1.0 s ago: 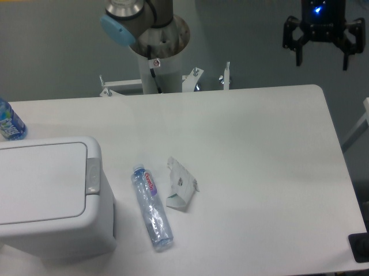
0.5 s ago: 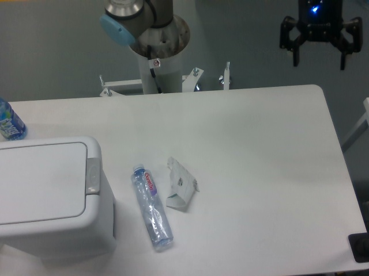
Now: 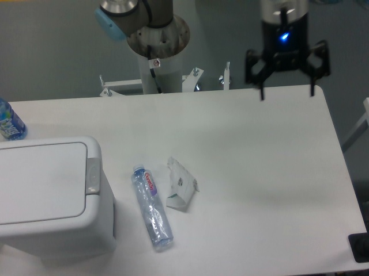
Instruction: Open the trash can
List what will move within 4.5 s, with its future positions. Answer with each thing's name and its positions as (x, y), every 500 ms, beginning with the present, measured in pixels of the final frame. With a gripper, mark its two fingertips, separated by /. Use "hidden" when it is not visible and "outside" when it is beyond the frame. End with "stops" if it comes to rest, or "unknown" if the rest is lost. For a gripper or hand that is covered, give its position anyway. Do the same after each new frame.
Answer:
gripper: (317, 89)/(271, 93) (237, 136)/(193, 140) (183, 168)/(137, 167) (153, 187)/(106, 185) (146, 188)/(99, 185) (139, 192)/(93, 188) (139, 192)/(93, 188) stops

